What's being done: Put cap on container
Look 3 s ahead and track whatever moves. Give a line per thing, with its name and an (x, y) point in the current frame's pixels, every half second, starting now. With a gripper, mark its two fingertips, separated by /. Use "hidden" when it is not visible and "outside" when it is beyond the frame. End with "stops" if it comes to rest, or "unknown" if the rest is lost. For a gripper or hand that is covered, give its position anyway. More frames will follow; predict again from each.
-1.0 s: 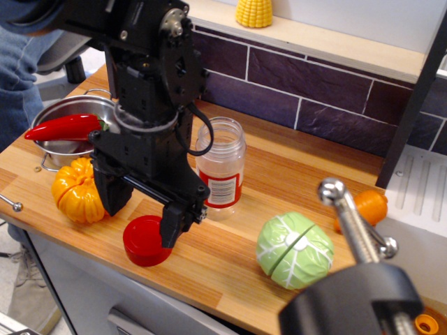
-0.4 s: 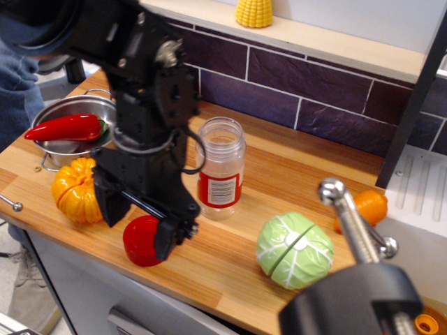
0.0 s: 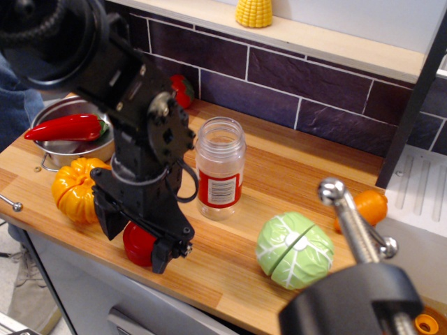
red cap: (147, 241) (158, 230) (160, 189) (187, 130) (201, 110) (224, 131) (235, 133)
clear jar with red label: (220, 170) (220, 170) (220, 170) (220, 170) (220, 170) (225, 172) (234, 170)
black gripper: (111, 239)/(158, 272) (126, 233)/(171, 262) (126, 195)/(179, 220) (152, 137)/(208, 159) (166, 118)/(223, 137) (190, 141)/(247, 159) (200, 142)/(258, 163)

